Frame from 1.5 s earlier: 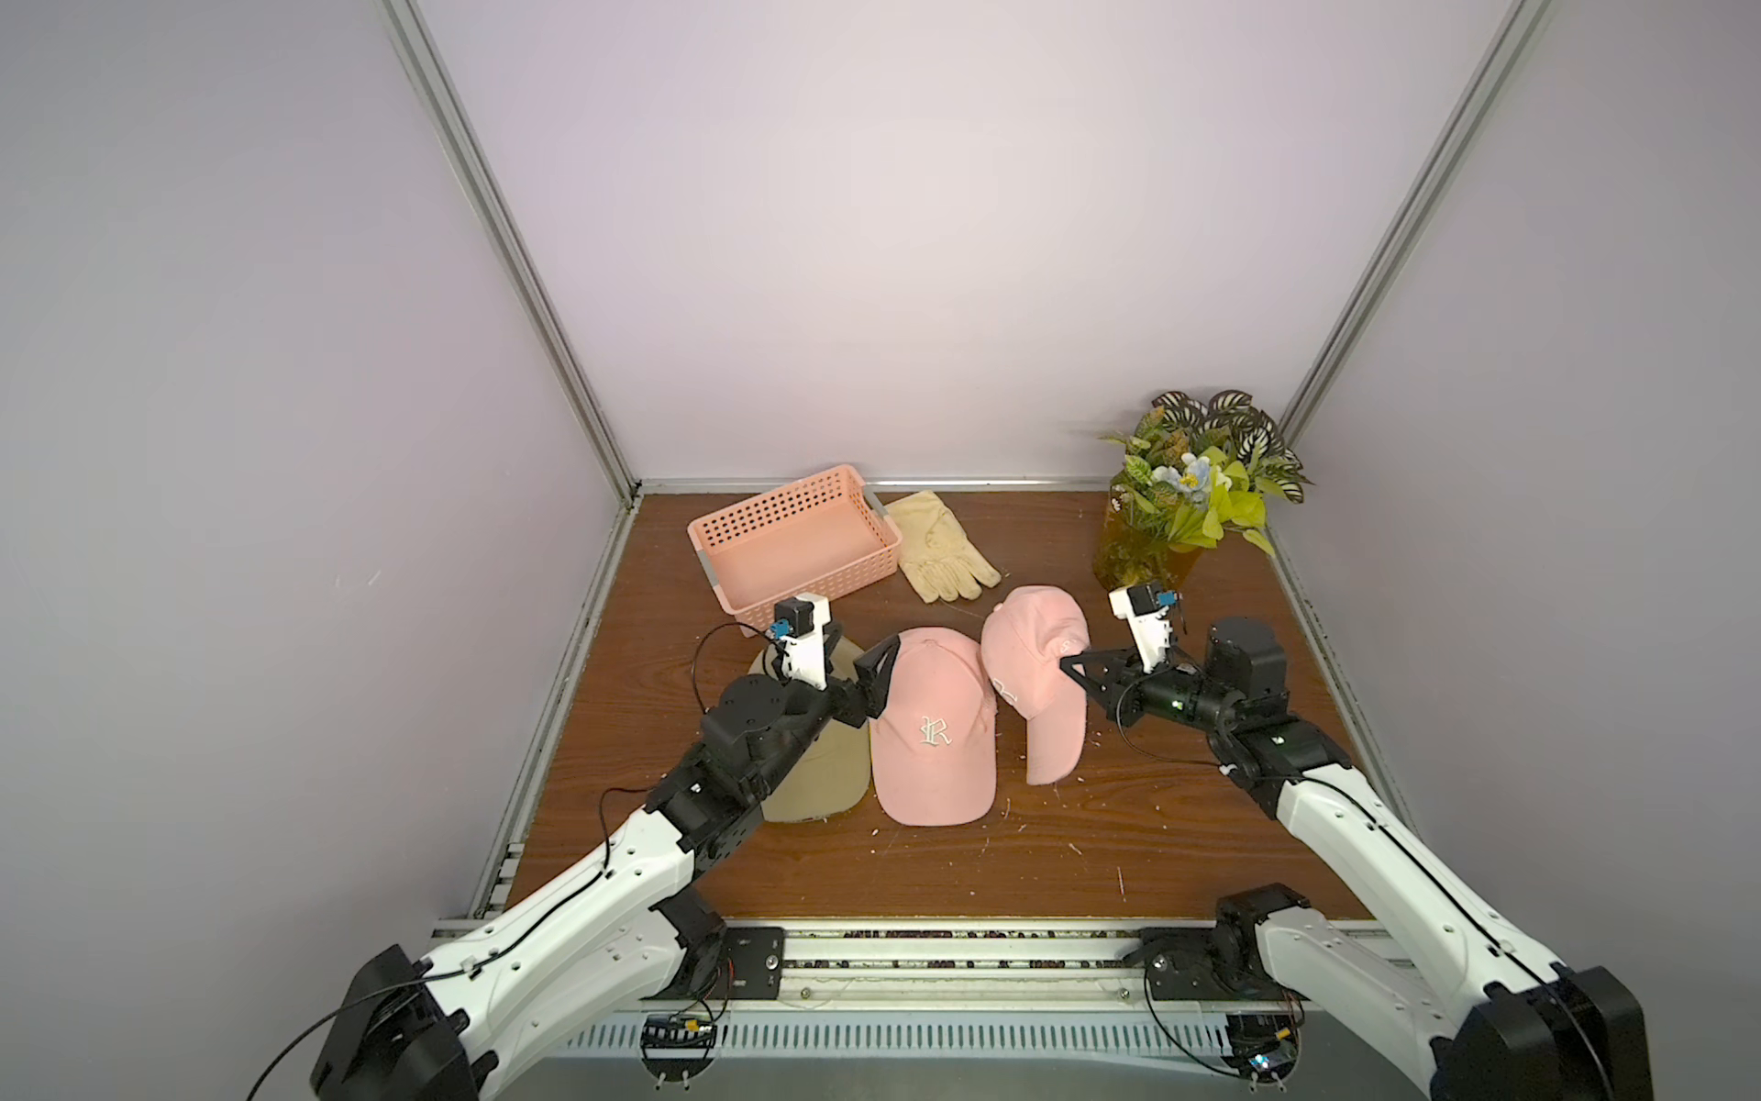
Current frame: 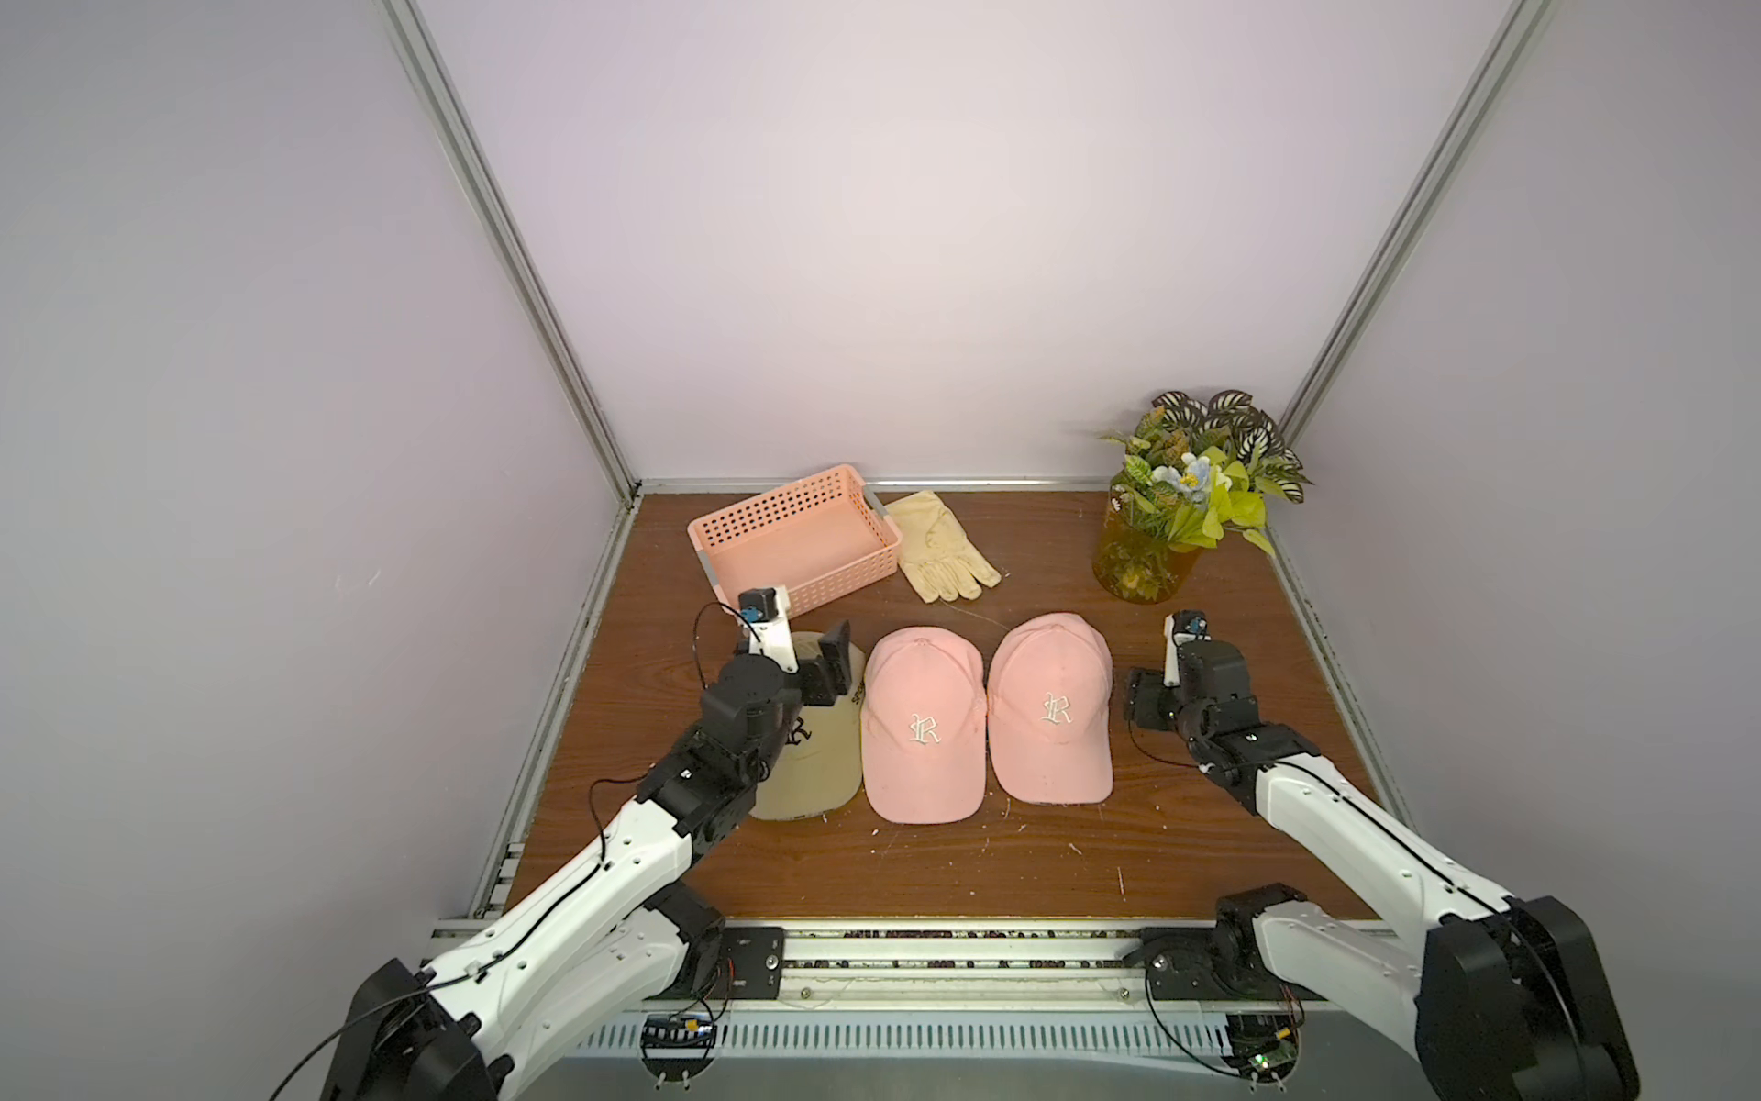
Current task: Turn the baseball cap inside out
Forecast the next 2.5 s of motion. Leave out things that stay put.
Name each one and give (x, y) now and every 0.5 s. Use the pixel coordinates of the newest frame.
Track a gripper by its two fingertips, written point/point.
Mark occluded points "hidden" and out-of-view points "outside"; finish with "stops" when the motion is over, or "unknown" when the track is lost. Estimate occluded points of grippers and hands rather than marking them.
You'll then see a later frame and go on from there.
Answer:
robot's left gripper: (787, 623)/(844, 622) (634, 662)/(697, 633) (631, 670)/(701, 645) (652, 654)/(721, 638) stops
robot's right gripper: (1125, 677)/(1177, 682) (1179, 634)/(1240, 651) (1187, 628)/(1253, 647) (1163, 640)/(1235, 651) stops

